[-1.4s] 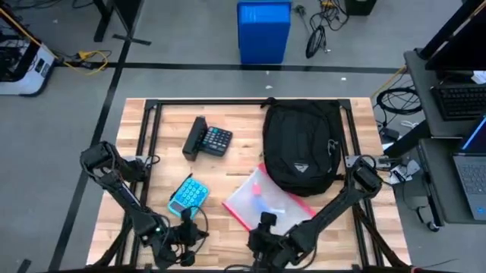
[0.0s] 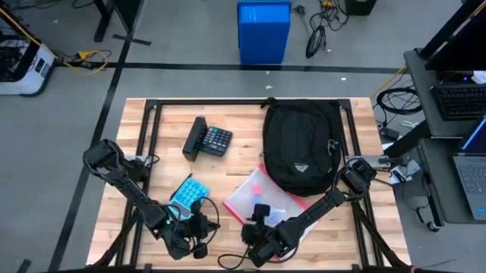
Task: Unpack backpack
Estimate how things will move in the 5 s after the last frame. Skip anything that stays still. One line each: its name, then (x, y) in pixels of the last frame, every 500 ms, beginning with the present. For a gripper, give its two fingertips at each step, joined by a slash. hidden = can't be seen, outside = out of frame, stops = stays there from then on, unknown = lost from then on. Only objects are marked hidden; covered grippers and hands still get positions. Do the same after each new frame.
left gripper: (219, 224)/(219, 227) (219, 224)/(219, 227) (219, 224)/(219, 227) (221, 224)/(221, 227) (230, 224)/(230, 227) (239, 224)/(238, 227) (240, 223)/(240, 226) (240, 223)/(239, 226) (239, 223)/(239, 225) (240, 221)/(240, 224) (245, 222)/(245, 225)
right gripper: (246, 218)/(252, 218) (248, 216)/(254, 217) (251, 214)/(256, 215) (252, 212)/(257, 213) (248, 213)/(252, 212) (245, 213)/(247, 212) (249, 220)/(253, 219) (255, 230)/(262, 229) (257, 233)/(264, 232) (254, 227)/(257, 225) (256, 224)/(258, 222)

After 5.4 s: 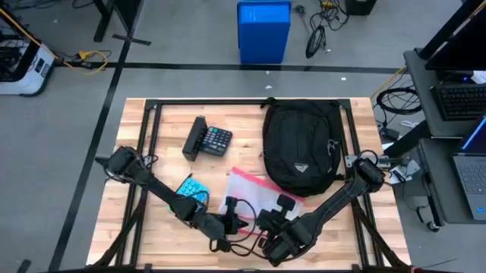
blue stationery packet: (257, 209) (259, 208) (261, 208) (263, 208) (264, 208) (252, 217) (240, 226) (226, 231) (212, 209) (201, 189) (198, 183)
clear packet with pink item: (242, 195) hidden hidden hidden hidden hidden hidden (250, 193) (246, 199) (243, 203) (243, 205)
left gripper: (248, 223)/(248, 225) (254, 217)/(253, 220) (259, 210)/(258, 215) (264, 204)/(263, 210) (270, 201)/(267, 212) (256, 211)/(254, 219) (242, 220)/(240, 226) (225, 227)/(223, 231) (210, 209)/(211, 211) (198, 192)/(200, 194) (195, 186)/(198, 188)
right gripper: (257, 221)/(260, 219) (258, 221)/(260, 220) (258, 222)/(260, 220) (258, 222)/(260, 221) (257, 224)/(259, 222) (258, 224)/(260, 222) (259, 224)/(262, 223) (261, 224)/(264, 223) (264, 224)/(266, 223) stops

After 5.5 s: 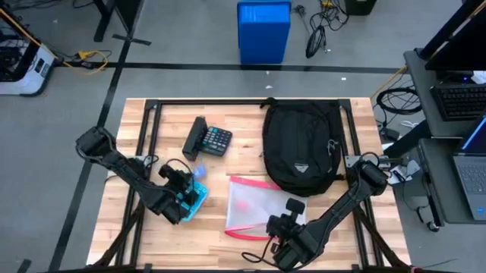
translucent pouch with pink trim: (266, 209) (266, 209) (266, 209) (266, 209) (265, 208) (261, 204) (256, 199) (255, 200) (260, 204) (264, 206) (269, 219)
blue stationery packet: (196, 177) (198, 188) (196, 195) (192, 196) stops
clear packet with pink item: (244, 206) (244, 206) (244, 206) (244, 206) (243, 204) (241, 198) (236, 192) (234, 194) (245, 193) (253, 192) hidden
left gripper: (192, 180)/(195, 182) (194, 188)/(196, 191) (192, 193)/(194, 196) (189, 193)/(193, 197) (190, 191)/(199, 199) (202, 201)/(211, 213) (223, 220)/(224, 232) (235, 214)/(239, 224) (240, 208)/(244, 217) (244, 202)/(249, 211) (254, 201)/(260, 210)
right gripper: (268, 224)/(270, 223) (268, 224)/(270, 223) (268, 224)/(270, 223) (268, 224)/(270, 223) (267, 222)/(269, 221) (263, 215)/(265, 213) (255, 208)/(257, 206) (253, 209)/(255, 208) (256, 217)/(258, 215) (258, 221)/(260, 220) (258, 228)/(260, 227)

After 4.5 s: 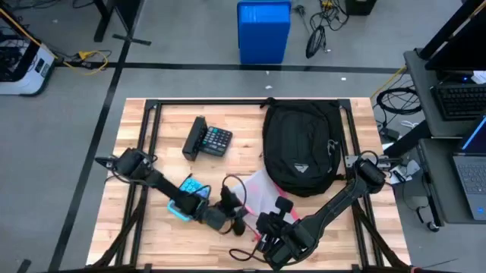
translucent pouch with pink trim: (264, 206) (269, 219) (272, 227) (274, 228) (273, 230) (267, 234) (261, 235) (254, 234) (252, 233) (254, 232) (260, 230)
clear packet with pink item: (253, 192) hidden hidden hidden hidden hidden (254, 215) (247, 215) (246, 214) (249, 213) (253, 212)
left gripper: (244, 202)/(249, 211) (254, 201)/(260, 210) (262, 200)/(268, 210) (265, 202)/(270, 212) (265, 205)/(270, 216) (261, 211)/(267, 222) (256, 215)/(262, 225) (251, 217)/(256, 222) (250, 218)/(254, 220) (253, 218)/(256, 220) (254, 216)/(258, 221)
right gripper: (258, 221)/(260, 220) (258, 228)/(260, 227) (257, 232)/(259, 230) (256, 231)/(258, 230) (258, 234)/(260, 233) (262, 241)/(264, 240) (265, 245)/(268, 243) (268, 243)/(271, 242) (271, 237)/(273, 236) (273, 229)/(275, 227) (276, 229)/(279, 227)

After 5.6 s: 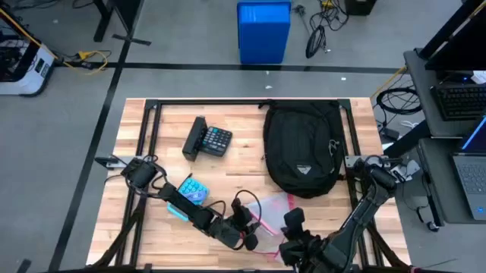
translucent pouch with pink trim: (270, 227) (271, 229) (276, 234) (276, 235) (277, 236) (278, 237) (278, 237) (278, 234) (278, 229) (280, 225) (281, 223)
clear packet with pink item: (260, 211) (260, 210) (267, 217) (268, 218) (269, 219) (270, 220) (270, 220) (267, 222) (258, 227) (237, 223) (212, 206)
left gripper: (256, 214)/(260, 224) (257, 211)/(260, 222) (262, 223)/(265, 237) (265, 222)/(265, 237) (267, 222)/(265, 237) (270, 222)/(265, 236) (270, 226)/(267, 234) (266, 229)/(265, 232) (254, 233)/(253, 235) (233, 225)/(232, 228) (208, 210)/(209, 213)

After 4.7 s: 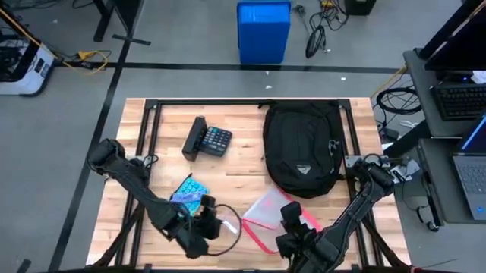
translucent pouch with pink trim: (281, 224) (281, 223) (281, 222) (281, 221) (280, 221) (276, 218) (276, 214) (276, 213) (274, 210) (277, 208) (280, 208)
clear packet with pink item: (226, 221) (205, 203) (192, 197) (190, 196) (192, 202) (199, 212) stops
left gripper: (223, 221)/(222, 224) (202, 207)/(204, 209) (193, 201)/(195, 203) (190, 200)/(194, 203) (188, 199)/(198, 207) (200, 208)/(205, 221) (226, 219)/(227, 231) (247, 217)/(248, 230) (256, 210)/(258, 222) (256, 213)/(259, 224) (253, 220)/(255, 231)
right gripper: (280, 231)/(283, 229) (281, 231)/(283, 229) (281, 231)/(283, 229) (281, 231)/(283, 229) (278, 232)/(281, 231) (272, 227)/(275, 226) (270, 223)/(273, 222) (269, 220)/(271, 219) (266, 224)/(268, 222) (267, 229)/(270, 227) (268, 229)/(271, 227)

